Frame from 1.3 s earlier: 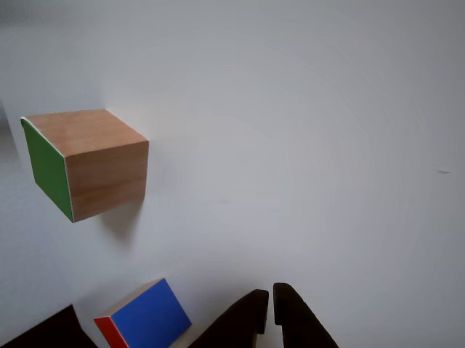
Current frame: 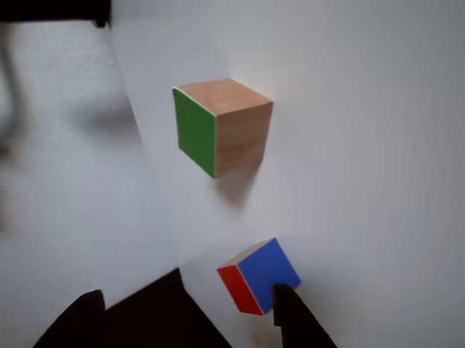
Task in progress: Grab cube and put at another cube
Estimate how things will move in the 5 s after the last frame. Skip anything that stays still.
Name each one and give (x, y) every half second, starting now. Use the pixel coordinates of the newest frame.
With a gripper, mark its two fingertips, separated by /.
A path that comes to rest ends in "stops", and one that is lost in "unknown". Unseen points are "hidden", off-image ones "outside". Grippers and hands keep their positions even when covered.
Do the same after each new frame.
wooden cube with green face: (222, 125) (202, 153) (189, 187) (187, 245) (175, 290) (184, 301) (190, 298) (195, 294) stops
black gripper: (100, 291)/(275, 285) (95, 289)/(276, 282) (83, 289)/(277, 279) (52, 297)/(277, 280) (62, 299)/(277, 279) (88, 298)/(277, 279) (99, 295)/(277, 279) (109, 292)/(277, 279) stops

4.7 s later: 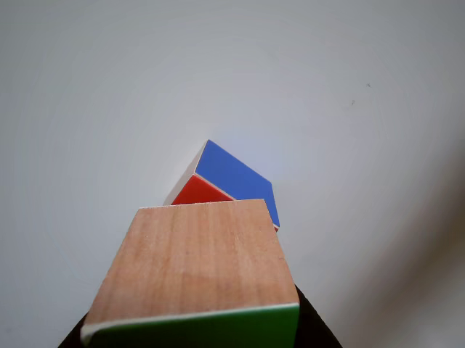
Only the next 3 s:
wooden cube with green face: (195, 294) (194, 291) (193, 278) (176, 127) (312, 220) (215, 298) (137, 341)
black gripper: (109, 292)/(277, 279) (107, 292)/(277, 279) (70, 291)/(278, 278) (51, 297)/(277, 278) (51, 296)/(277, 278) (119, 284)/(276, 280) (218, 287)/(276, 283)

